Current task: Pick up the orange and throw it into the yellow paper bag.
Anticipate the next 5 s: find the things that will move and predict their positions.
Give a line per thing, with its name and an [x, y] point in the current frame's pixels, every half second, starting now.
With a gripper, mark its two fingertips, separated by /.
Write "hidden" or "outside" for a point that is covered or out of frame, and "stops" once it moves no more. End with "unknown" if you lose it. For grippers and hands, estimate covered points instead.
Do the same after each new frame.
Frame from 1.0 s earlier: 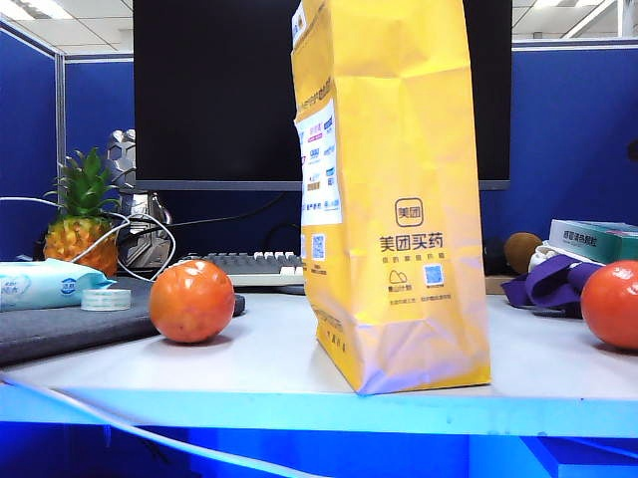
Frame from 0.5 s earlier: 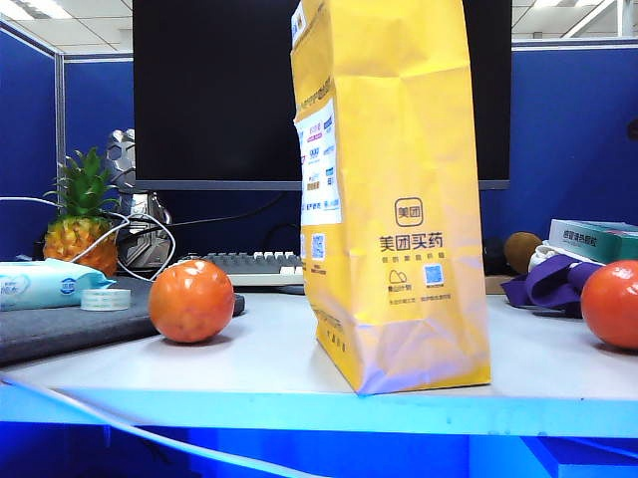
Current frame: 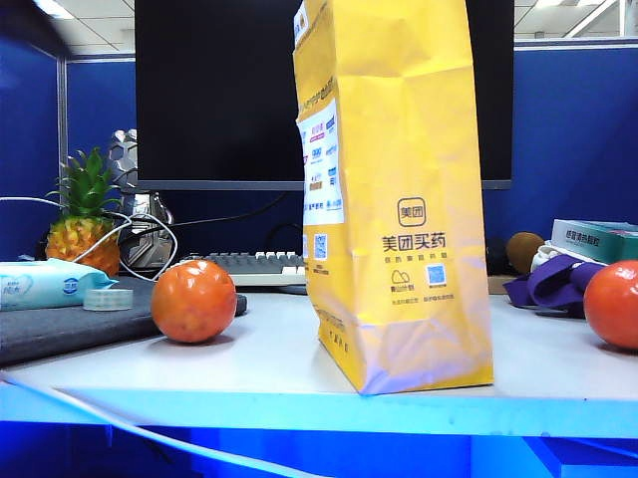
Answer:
red-orange round fruit: [626, 305] [626, 305] [626, 305] [626, 305] [626, 304] [620, 299] [565, 160] [500, 7] hidden hidden hidden
robot's left gripper: [9, 89]/[84, 68] [76, 53]/[137, 41] [75, 82]/[133, 69] [80, 73]/[134, 63] [65, 99]/[123, 100] [68, 98]/[126, 99] [134, 57]/[177, 33] outside outside outside outside
robot's right gripper: outside [636, 112]/outside [569, 174]/outside [619, 229]/outside [606, 275]/outside [611, 301]/outside [556, 168]/[600, 175] outside/[520, 9] outside outside outside

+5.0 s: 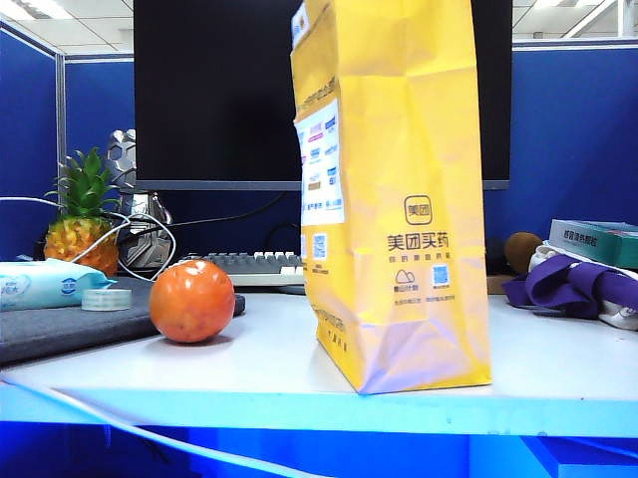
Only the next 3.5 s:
robot's left gripper: outside outside outside/[69, 11] [32, 107]/[96, 108] [26, 147]/[93, 140] outside/[54, 94] outside outside
robot's right gripper: outside outside [561, 6]/[626, 41] [576, 81]/outside [578, 86]/outside [601, 97]/outside outside outside

